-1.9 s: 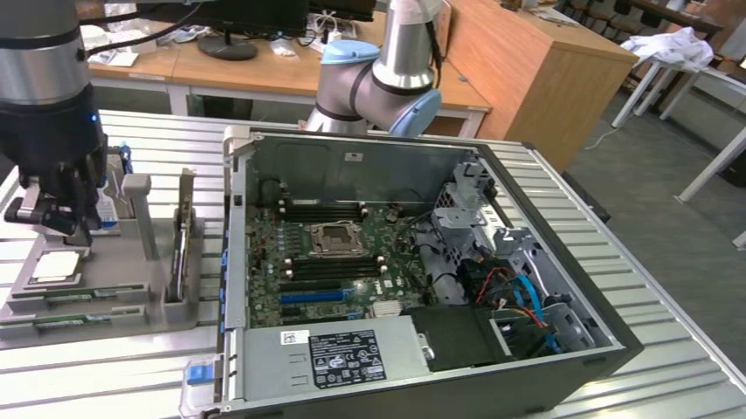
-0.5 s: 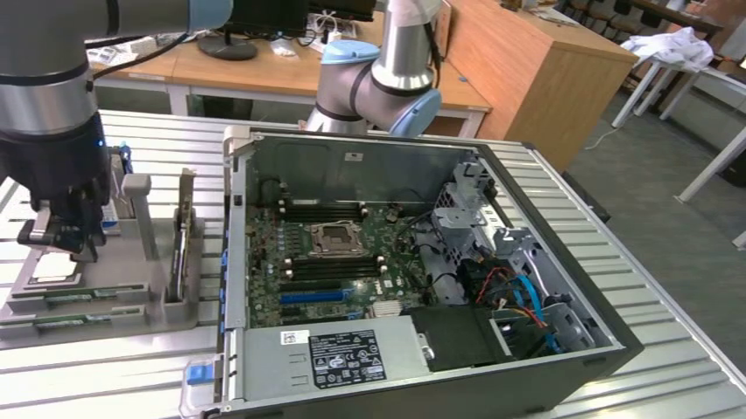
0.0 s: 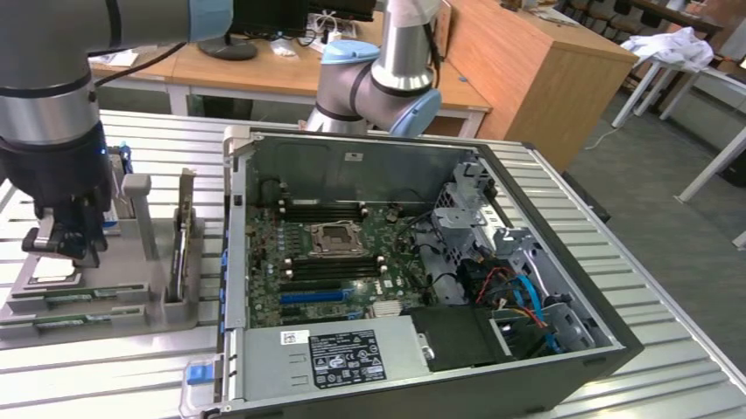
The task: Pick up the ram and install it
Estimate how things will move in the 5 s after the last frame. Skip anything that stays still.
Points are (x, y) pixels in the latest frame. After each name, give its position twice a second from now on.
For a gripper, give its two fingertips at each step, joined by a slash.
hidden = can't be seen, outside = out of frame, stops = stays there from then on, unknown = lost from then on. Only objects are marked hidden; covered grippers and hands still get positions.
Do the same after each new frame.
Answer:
gripper: (96, 251)/(89, 264) (97, 256)/(90, 269) (97, 257)/(91, 270) (96, 261)/(89, 276) (94, 267)/(87, 281) (93, 267)/(87, 281) (93, 267)/(87, 281) (94, 270)/(88, 285) (95, 273)/(89, 287) (95, 275)/(88, 290) (93, 278)/(87, 293)

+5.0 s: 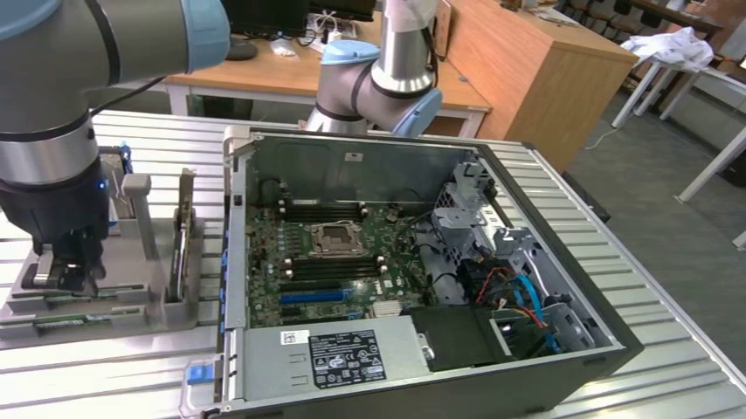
gripper: (93, 278)/(87, 293) (93, 281)/(86, 296) (93, 283)/(87, 298) (95, 288)/(89, 303) (96, 293)/(90, 308) (98, 298)/(92, 313) (99, 301)/(93, 316) stops

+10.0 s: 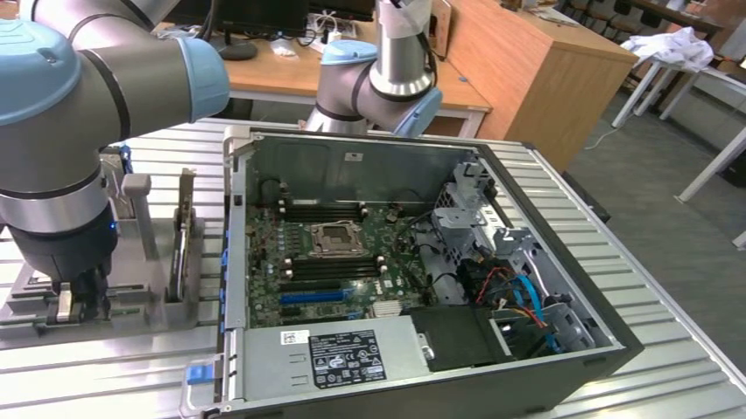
green RAM stick: (70, 320) (70, 319) (69, 317) (65, 311) (61, 301) (56, 289) (50, 275) (44, 261) (38, 246) (33, 231) (27, 216)
gripper: (98, 312)/(97, 317) (98, 314)/(98, 315) (97, 311)/(96, 312) (94, 303)/(93, 305) (90, 292)/(89, 293) (85, 279)/(85, 281) (81, 266)/(81, 267) (77, 251)/(76, 253) (72, 236)/(71, 237) (66, 219)/(66, 221) (60, 201)/(60, 203)

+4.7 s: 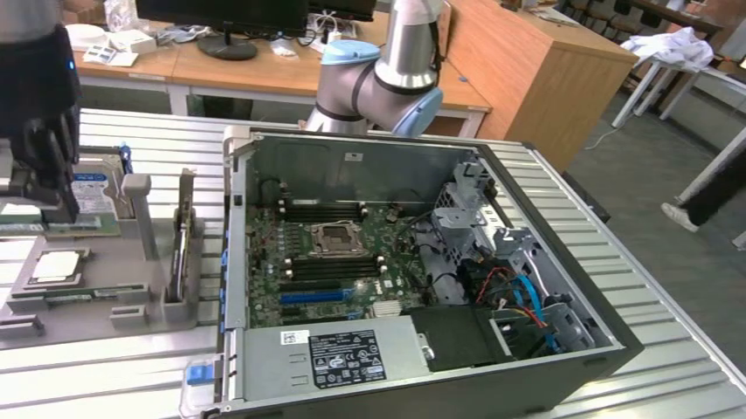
green RAM stick: (30, 225) (24, 211) (21, 203) (20, 200) (17, 193) (17, 193) (23, 193) (37, 193) (51, 193) (66, 193) (84, 194)
gripper: (64, 212)/(63, 214) (58, 195)/(57, 197) (57, 192)/(56, 193) (56, 189)/(56, 191) (54, 184)/(54, 185) (54, 184)/(54, 185) (59, 184)/(58, 185) (72, 184)/(71, 185) (87, 184)/(86, 186) (104, 185)/(104, 186) (121, 185)/(121, 186)

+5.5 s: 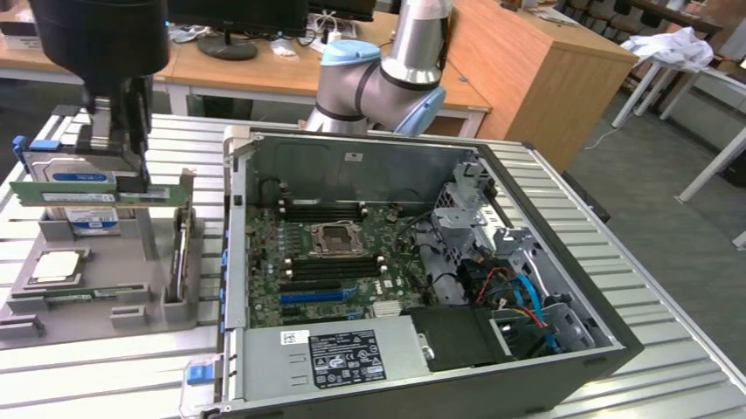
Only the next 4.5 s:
green RAM stick: (100, 194) (116, 195) (132, 196) (150, 196) (167, 196) (181, 196) (195, 197) (210, 197) (223, 197) (236, 197)
gripper: (138, 186)/(137, 187) (154, 186)/(153, 187) (169, 186)/(169, 188) (185, 187)/(185, 188) (199, 187)/(199, 188) (214, 187)/(214, 189) (228, 188)/(228, 189) (241, 188)/(241, 189) (253, 188)/(253, 190) (264, 189)/(265, 190)

